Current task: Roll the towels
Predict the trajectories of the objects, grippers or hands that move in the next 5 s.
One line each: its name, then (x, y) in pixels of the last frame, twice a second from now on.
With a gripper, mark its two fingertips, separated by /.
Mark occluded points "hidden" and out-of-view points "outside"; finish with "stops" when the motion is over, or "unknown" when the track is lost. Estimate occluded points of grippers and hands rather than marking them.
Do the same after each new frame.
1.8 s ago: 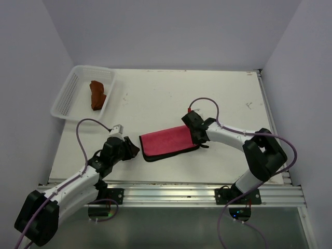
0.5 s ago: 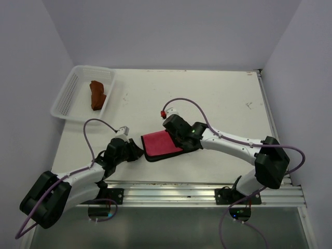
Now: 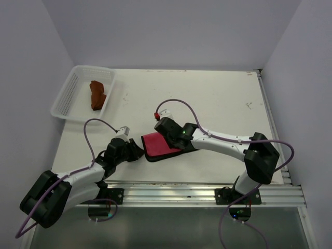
red towel with black trim: (171, 143) (172, 142) (172, 142) (173, 142) (174, 142) (173, 143) (169, 144) (165, 145) (163, 145) stops
robot's right gripper: (173, 140)/(173, 140) (198, 138)/(205, 136) (201, 137)/(207, 137) (199, 139)/(204, 139) (201, 138)/(201, 138) (198, 139)/(198, 139) (185, 139)/(185, 139) (169, 143)/(169, 143) (160, 147)/(160, 147) (154, 150)/(154, 150) (150, 154)/(152, 153)

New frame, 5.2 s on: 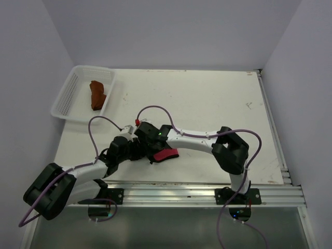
robot's left gripper: (145, 151)/(148, 151) (139, 148)/(143, 147) (144, 133)/(147, 133) (152, 137)/(153, 137) (150, 142)/(150, 142) (150, 142)/(150, 142) (149, 141)/(149, 141) (147, 144)/(147, 144) (146, 142)/(146, 142) (149, 129)/(151, 129) (161, 127)/(169, 126)
robot's right gripper: (148, 154)/(153, 151) (167, 134)/(168, 134) (170, 135)/(170, 135) (167, 136)/(168, 136) (170, 135)/(171, 135) (172, 145)/(173, 145) (173, 145)/(176, 145) (175, 147)/(181, 146) (174, 152)/(180, 151) (174, 153)/(174, 153) (174, 152)/(174, 152)

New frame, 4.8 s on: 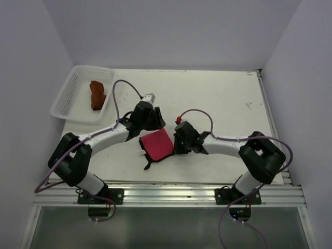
robot's left gripper: (157, 124)/(165, 124) (165, 127)/(174, 127) (159, 131)/(168, 131) (160, 131)/(168, 131) (159, 131)/(165, 131) (162, 130)/(164, 130) (164, 131)/(165, 131) (164, 132)/(165, 132) (164, 133)/(165, 133) (163, 134)/(163, 134) (160, 132)/(160, 132)
robot's right gripper: (174, 152)/(174, 152) (174, 151)/(174, 151) (173, 151)/(173, 151) (173, 151)/(173, 151) (172, 151)/(173, 151) (174, 151)/(175, 151) (172, 152)/(172, 152) (169, 155)/(169, 155) (168, 158)/(168, 158) (166, 159)/(166, 159) (161, 159)/(164, 154)

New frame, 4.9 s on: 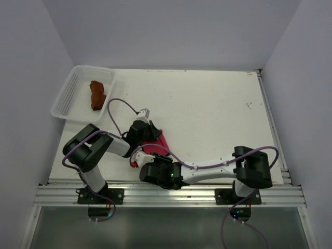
red towel with black trim: (155, 146) (155, 146) (154, 146) (154, 146) (153, 147) (154, 148) (155, 149) (156, 150) (156, 152) stops
robot's left gripper: (160, 132)/(161, 132) (159, 132)/(160, 132) (158, 132)/(159, 132) (158, 133)/(159, 133) (157, 133)/(158, 133) (157, 133)/(158, 133) (157, 133)/(158, 133) (154, 133)/(158, 132) (154, 126)/(161, 124) (156, 134)/(164, 133) (157, 138)/(165, 137)
robot's right gripper: (160, 160)/(163, 155) (174, 142)/(178, 140) (171, 147)/(175, 147) (166, 150)/(169, 151) (165, 152)/(168, 153) (165, 154)/(165, 154) (171, 149)/(171, 149) (173, 152)/(173, 152) (173, 155)/(173, 155) (173, 154)/(173, 154) (171, 157)/(171, 157)

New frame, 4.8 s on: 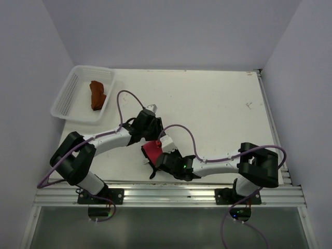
robot's left gripper: (158, 137)/(166, 136) (157, 139)/(164, 138) (156, 141)/(162, 141) (154, 138)/(159, 138) (160, 136)/(165, 136) (162, 148)/(165, 149) stops
robot's right gripper: (172, 156)/(172, 156) (167, 159)/(167, 159) (165, 161)/(165, 161) (165, 162)/(165, 162) (165, 163)/(165, 163) (165, 163)/(165, 163) (168, 162)/(171, 158) (178, 159)/(184, 156) (172, 159)/(175, 159) (168, 160)/(171, 160) (168, 162)/(171, 162)

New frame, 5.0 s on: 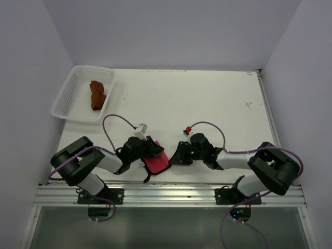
red towel with black trim: (156, 159) (155, 159) (155, 159) (155, 160) (155, 164) (152, 167) (150, 170) stops
robot's left gripper: (161, 148)/(163, 148) (161, 148)/(163, 148) (161, 148)/(163, 148) (160, 147)/(163, 146) (160, 144)/(163, 143) (158, 142)/(161, 142) (157, 142)/(160, 141) (154, 141)/(159, 140) (146, 142)/(153, 140) (143, 155)/(151, 153) (143, 159)/(151, 158)
robot's right gripper: (168, 162)/(171, 162) (168, 165)/(171, 166) (167, 166)/(169, 166) (170, 165)/(170, 165) (172, 167)/(172, 167) (167, 171)/(167, 171) (163, 176)/(163, 176) (165, 176)/(165, 176) (162, 176)/(162, 176) (164, 174)/(164, 174) (164, 173)/(164, 173)

